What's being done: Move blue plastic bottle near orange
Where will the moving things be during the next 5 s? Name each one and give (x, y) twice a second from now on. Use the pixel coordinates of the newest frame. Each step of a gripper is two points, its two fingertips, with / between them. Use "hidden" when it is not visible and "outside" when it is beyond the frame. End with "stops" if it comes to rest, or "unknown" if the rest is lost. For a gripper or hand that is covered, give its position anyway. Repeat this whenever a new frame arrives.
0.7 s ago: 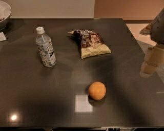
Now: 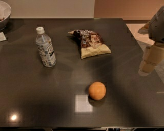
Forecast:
robot gripper: (143, 74)/(139, 31) (125, 70)/(122, 32) (107, 67)/(105, 34) (92, 62)/(91, 32) (77, 57)/(77, 30) (66, 55)/(68, 29) (58, 55)/(61, 30) (53, 54)/(56, 30) (48, 54)/(52, 31) (45, 52)/(48, 36) (44, 49)/(46, 38)

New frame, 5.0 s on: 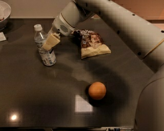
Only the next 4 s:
clear plastic bottle with white cap: (45, 47) (51, 44) (63, 42) (77, 45) (88, 50) (95, 55) (100, 58) (101, 60) (100, 61)
robot gripper: (44, 49)/(46, 38) (50, 47)/(52, 36) (62, 46)/(64, 34) (77, 48)/(78, 37) (88, 54)/(90, 41) (96, 59)/(98, 46) (100, 62)/(102, 49) (104, 66)/(105, 49) (108, 75)/(108, 45)

